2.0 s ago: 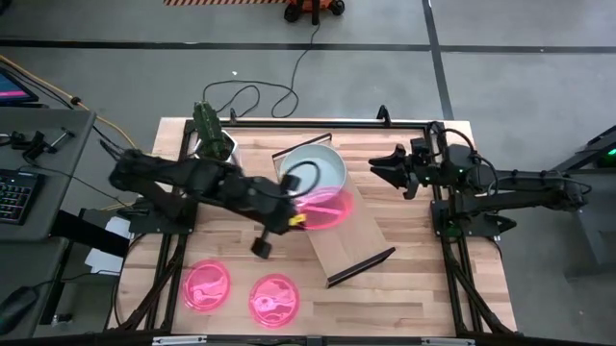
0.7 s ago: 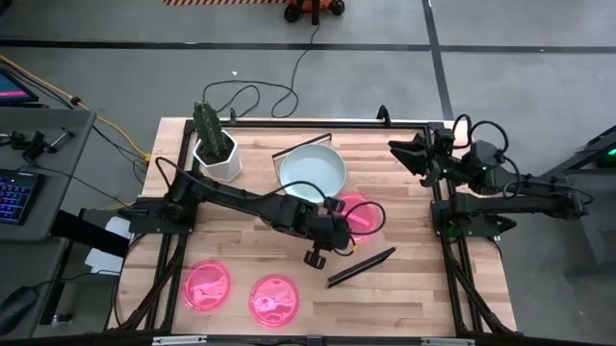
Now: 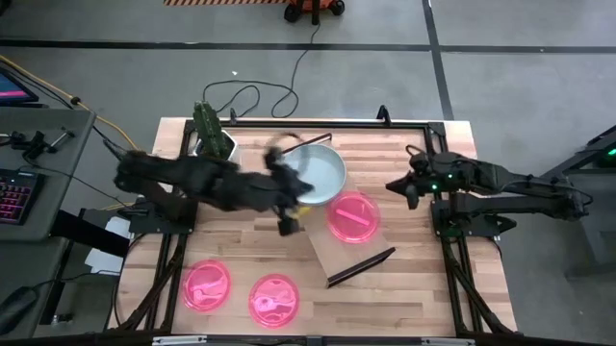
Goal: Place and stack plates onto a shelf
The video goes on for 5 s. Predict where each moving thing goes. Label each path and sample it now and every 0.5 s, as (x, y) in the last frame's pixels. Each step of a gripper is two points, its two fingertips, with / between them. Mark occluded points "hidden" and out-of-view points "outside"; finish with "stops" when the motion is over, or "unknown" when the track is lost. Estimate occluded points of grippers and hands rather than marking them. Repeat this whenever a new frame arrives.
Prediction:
robot's left gripper: (313, 187)/(313, 188) (295, 191)/(295, 191) (263, 170)/(263, 170) (250, 170)/(250, 170) (249, 167)/(249, 167) (249, 167)/(249, 167) (251, 169)/(251, 169) (259, 232)/(258, 235) (230, 262)/(224, 271) (225, 265)/(218, 273) (218, 272)/(218, 273)
robot's right gripper: (386, 187)/(386, 186) (387, 197)/(387, 197) (377, 205)/(377, 205) (374, 206)/(374, 206) (371, 206)/(371, 206) (369, 208)/(369, 208) (386, 198)/(386, 198) (394, 183)/(394, 183) (384, 189)/(384, 189) (379, 198)/(379, 198) (379, 198)/(379, 198)

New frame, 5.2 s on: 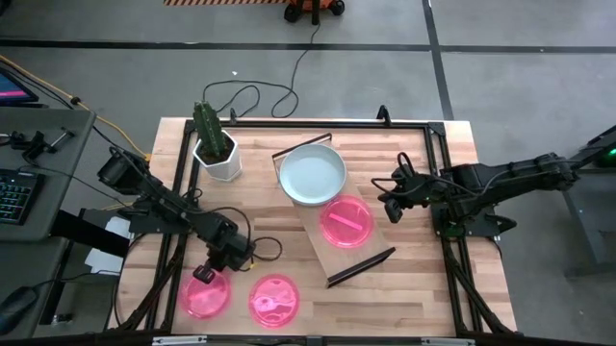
pink plastic plate: (205, 293) (210, 298) (236, 286) (334, 210) (342, 227) (346, 230) (352, 224) (352, 220) (350, 222) stops
robot's left gripper: (220, 271)/(220, 271) (220, 274)/(220, 274) (237, 257)/(237, 257) (307, 201)/(307, 201) (313, 223)/(313, 223) (321, 231)/(321, 231) (327, 226)/(327, 226) (325, 222)/(325, 222) (324, 222)/(326, 222) (315, 216)/(320, 217) (293, 187)/(296, 192)
robot's right gripper: (379, 198)/(379, 198) (379, 198)/(379, 198) (380, 198)/(380, 198) (380, 198)/(380, 198) (383, 192)/(383, 192) (388, 184)/(388, 184) (388, 184)/(388, 184) (388, 184)/(388, 184) (388, 184)/(388, 184) (386, 183)/(386, 183) (377, 176)/(377, 176)

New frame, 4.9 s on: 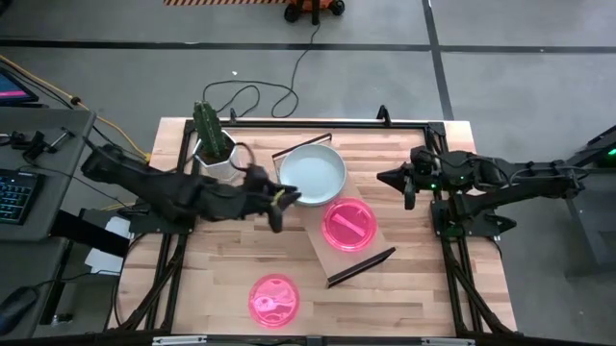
pink plastic plate: (273, 300) (273, 300) (273, 300) (273, 300) (273, 301) (273, 301) (272, 300) (259, 281) (284, 221) (340, 230) (350, 229)
robot's left gripper: (298, 189)/(301, 194) (292, 206)/(293, 211) (289, 211)/(289, 218) (274, 271)/(273, 277) (275, 272)/(276, 278) (270, 273)/(270, 279) (269, 279)/(269, 280) (254, 258)/(254, 258) (266, 199)/(266, 199) (321, 217)/(321, 217) (323, 222)/(323, 222)
robot's right gripper: (377, 177)/(377, 177) (377, 174)/(378, 173) (381, 188)/(383, 181) (381, 189)/(383, 182) (382, 191)/(385, 184) (383, 191)/(386, 184) stops

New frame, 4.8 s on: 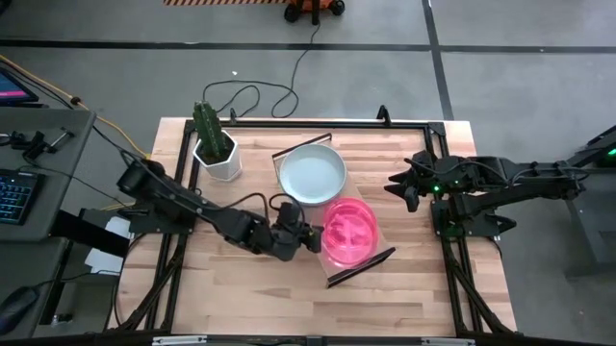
pink plastic plate: (349, 238) (350, 218) (359, 229) (354, 221) (352, 222) stops
robot's left gripper: (324, 227)/(324, 227) (323, 216)/(323, 216) (333, 221)/(333, 221) (325, 215)/(325, 215) (325, 215)/(326, 215) (323, 214)/(331, 216) (299, 179)/(306, 187) (261, 181)/(261, 182) (239, 183)/(239, 184) stops
robot's right gripper: (385, 187)/(389, 180) (385, 187)/(389, 180) (385, 185)/(389, 177) (385, 185)/(389, 178) (385, 185)/(389, 177) (385, 184)/(389, 178) (380, 177)/(383, 169) (380, 178)/(381, 175) (381, 184)/(381, 184) (383, 188)/(383, 188) (399, 192)/(399, 192)

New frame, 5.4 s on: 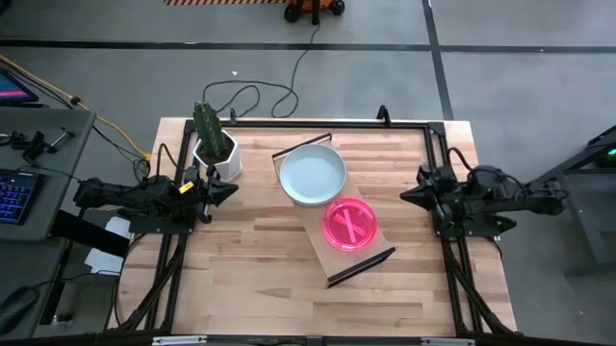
robot's right gripper: (400, 196)/(400, 196) (404, 198)/(404, 198) (392, 205)/(392, 205) (386, 199)/(386, 199) stops

